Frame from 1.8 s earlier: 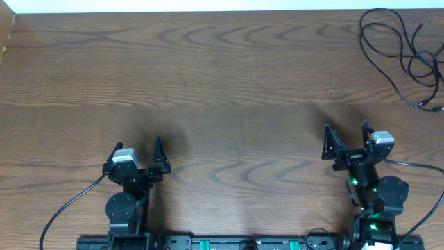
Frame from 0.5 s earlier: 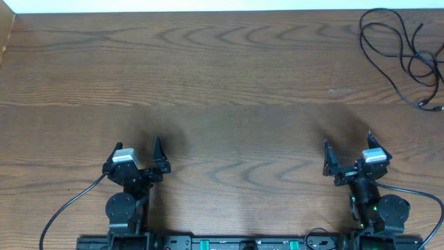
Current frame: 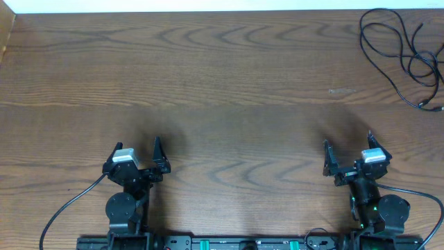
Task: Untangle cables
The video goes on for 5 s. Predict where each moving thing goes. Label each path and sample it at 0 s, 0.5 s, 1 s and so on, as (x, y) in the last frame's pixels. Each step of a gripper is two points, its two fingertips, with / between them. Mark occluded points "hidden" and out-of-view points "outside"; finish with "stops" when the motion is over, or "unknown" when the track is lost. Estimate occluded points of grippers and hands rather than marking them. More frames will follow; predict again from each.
robot's right gripper: (327, 142)/(365, 136) (320, 144)/(358, 135) (314, 147)/(351, 135) (314, 147)/(351, 135) (314, 147)/(351, 135) (314, 146)/(352, 135) (324, 141)/(363, 138) (330, 139)/(369, 138) stops

